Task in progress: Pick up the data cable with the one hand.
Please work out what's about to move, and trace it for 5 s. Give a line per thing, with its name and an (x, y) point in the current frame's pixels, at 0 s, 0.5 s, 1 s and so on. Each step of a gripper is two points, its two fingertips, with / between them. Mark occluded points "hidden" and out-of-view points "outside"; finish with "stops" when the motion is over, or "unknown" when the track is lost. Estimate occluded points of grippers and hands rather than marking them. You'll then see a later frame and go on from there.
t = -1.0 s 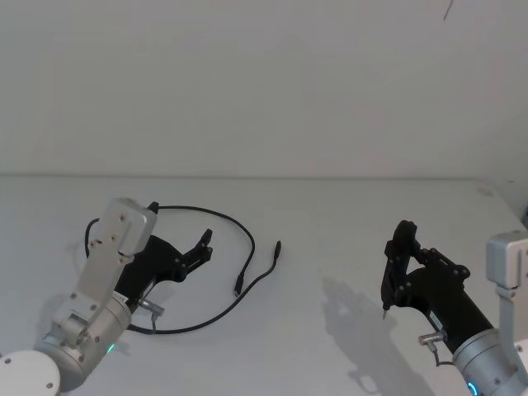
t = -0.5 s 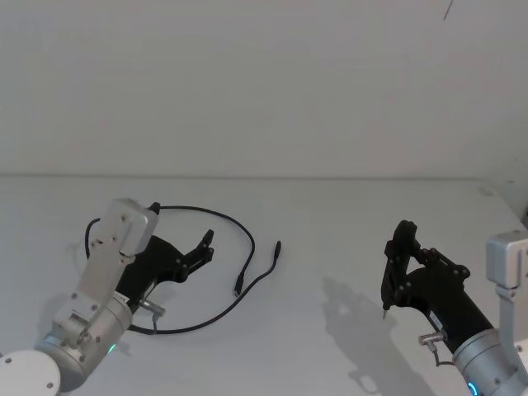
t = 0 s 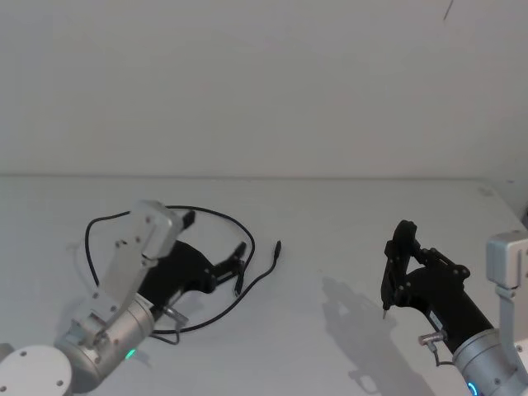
black data cable: (182, 267) (182, 267) (182, 267) (182, 267) (182, 267) (184, 267) (186, 267) (188, 268) (192, 268) (207, 268) (222, 270)
robot's left gripper: (196, 211)/(245, 243) (252, 253)/(297, 289) (261, 268)/(307, 300) (253, 258)/(300, 287) (248, 267)/(295, 296) (243, 269)/(285, 293) (255, 278)/(275, 290) (264, 287)/(266, 288) (268, 281)/(269, 282) (288, 265)/(289, 266) (297, 268)/(298, 269)

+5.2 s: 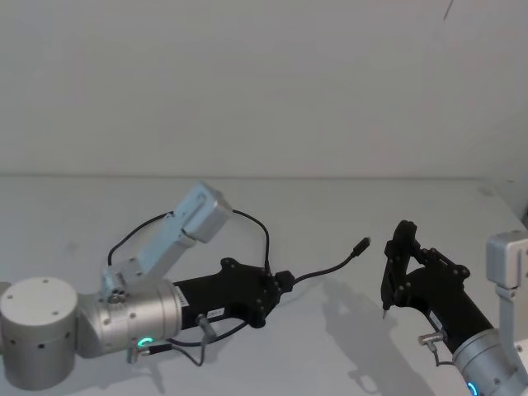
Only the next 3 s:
black data cable: (227, 271) (221, 277) (218, 281) stops
black test pen: (397, 264) (398, 235) (401, 209) (398, 218) (394, 220) (388, 218) (384, 218)
robot's left gripper: (293, 276)/(294, 278) (272, 297)/(274, 298) (263, 307)/(264, 309) (260, 311)/(261, 312) stops
robot's right gripper: (392, 241)/(407, 237) (394, 212)/(411, 208) (399, 184)/(416, 181) (398, 192)/(415, 190) (394, 194)/(411, 193) (388, 194)/(404, 192) (381, 197)/(396, 196)

